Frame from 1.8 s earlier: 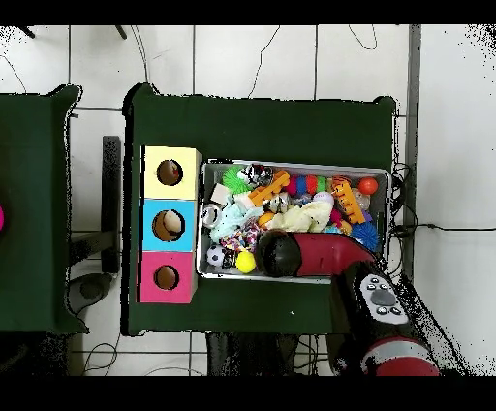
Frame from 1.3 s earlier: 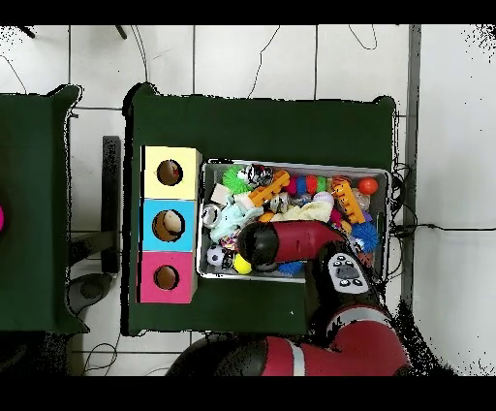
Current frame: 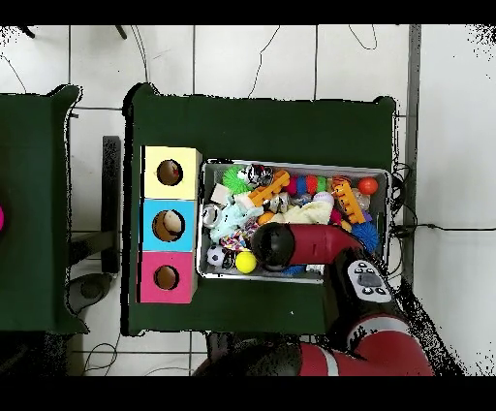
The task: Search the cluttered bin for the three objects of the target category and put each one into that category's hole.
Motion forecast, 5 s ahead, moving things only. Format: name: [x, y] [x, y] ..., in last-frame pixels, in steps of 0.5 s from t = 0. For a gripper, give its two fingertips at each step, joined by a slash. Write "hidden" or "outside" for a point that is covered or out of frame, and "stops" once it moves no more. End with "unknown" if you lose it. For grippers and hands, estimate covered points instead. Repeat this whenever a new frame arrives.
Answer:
gripper: [276, 244]/[276, 244] [277, 245]/[277, 245] [273, 244]/[273, 244] [273, 242]/[275, 242] [271, 241]/[285, 240] [273, 243]/[287, 242] [278, 256]/[293, 256] [268, 262]/[283, 261] [258, 247]/[272, 246] [247, 247]/[261, 245] [240, 247]/[254, 245]

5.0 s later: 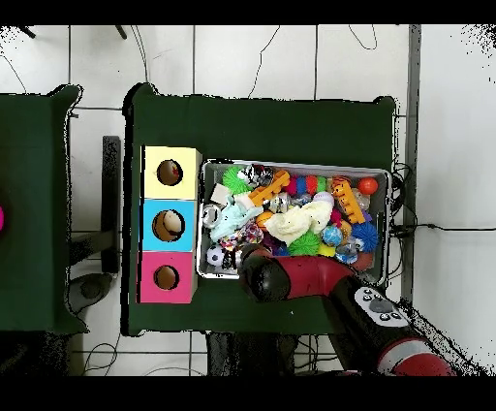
multicoloured polka-dot cloth: [250, 235] [250, 235] [250, 235] [250, 235] [250, 235] [250, 235] [250, 235] [250, 235] [250, 235] [254, 233] [261, 230]
gripper: [240, 247]/[254, 245] [241, 247]/[255, 244] [244, 248]/[258, 245] [249, 245]/[263, 242] [251, 243]/[264, 239] [246, 242]/[260, 238] [246, 240]/[260, 236] [254, 239]/[254, 239] [256, 238]/[256, 238] [262, 236]/[262, 236] [275, 241]/[275, 241]

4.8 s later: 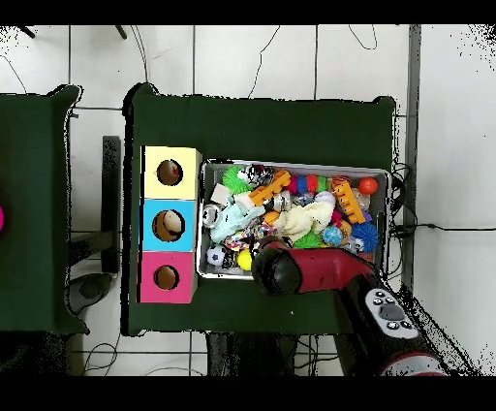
multicoloured polka-dot cloth: [258, 232] [265, 226] [268, 212] [271, 215] [260, 223] [206, 230] [165, 240] [167, 230] [175, 219] [179, 208] [176, 193]
gripper: [271, 239]/[271, 239] [277, 233]/[277, 233] [277, 216]/[277, 216] [278, 222]/[278, 222] [263, 228]/[263, 228] [205, 235]/[205, 235] [167, 246]/[167, 246] [170, 235]/[170, 235] [181, 224]/[181, 224] [185, 209]/[185, 209] [184, 196]/[184, 196]

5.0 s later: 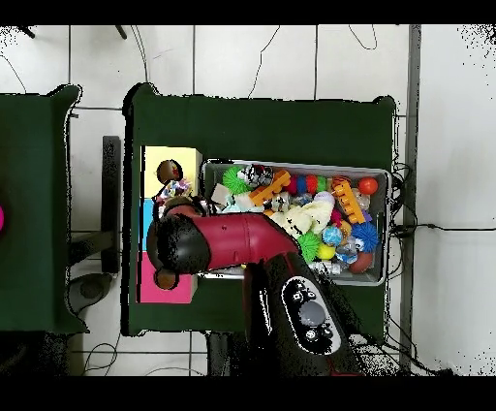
multicoloured polka-dot cloth: [176, 193] [172, 193] [173, 189] [175, 176] [179, 174] [180, 178] [179, 177] [177, 176] [176, 172] [174, 174] [168, 172]
gripper: [184, 197]/[184, 197] [180, 198]/[180, 198] [181, 194]/[181, 194] [188, 180]/[188, 180] [190, 179]/[190, 179] [189, 183]/[189, 183] [189, 183]/[189, 183] [188, 183]/[188, 183] [187, 175]/[187, 175] [180, 181]/[180, 181] [171, 177]/[171, 177]

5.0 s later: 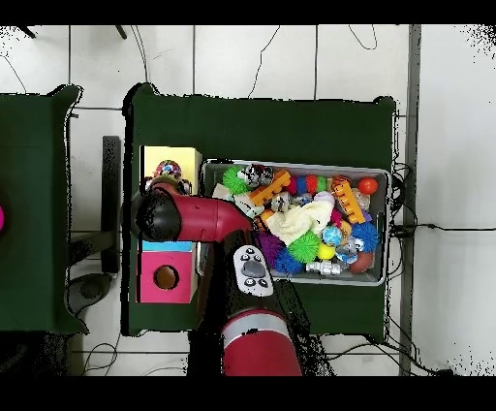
gripper: [171, 177]/[171, 177] [172, 176]/[172, 176] [173, 173]/[173, 173] [173, 168]/[173, 168] [171, 167]/[178, 167] [170, 167]/[181, 167] [170, 168]/[182, 168] [176, 169]/[178, 169] [177, 169]/[177, 169] [178, 171]/[178, 171] [181, 175]/[181, 175]

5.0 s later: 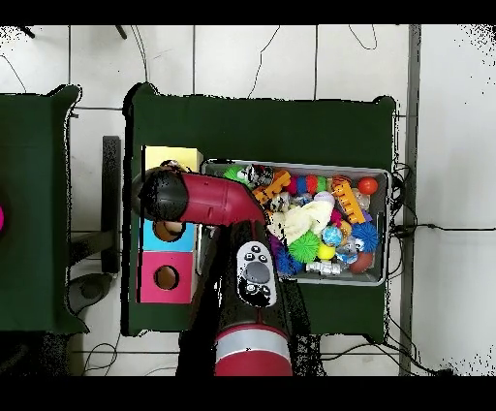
gripper: [181, 175]/[181, 175] [179, 175]/[179, 175] [177, 174]/[177, 174] [177, 172]/[178, 172] [172, 169]/[183, 170] [172, 170]/[183, 170] [170, 174]/[182, 175] [170, 178]/[185, 179] [179, 183]/[195, 185] [217, 197]/[233, 199] [274, 217]/[290, 221]

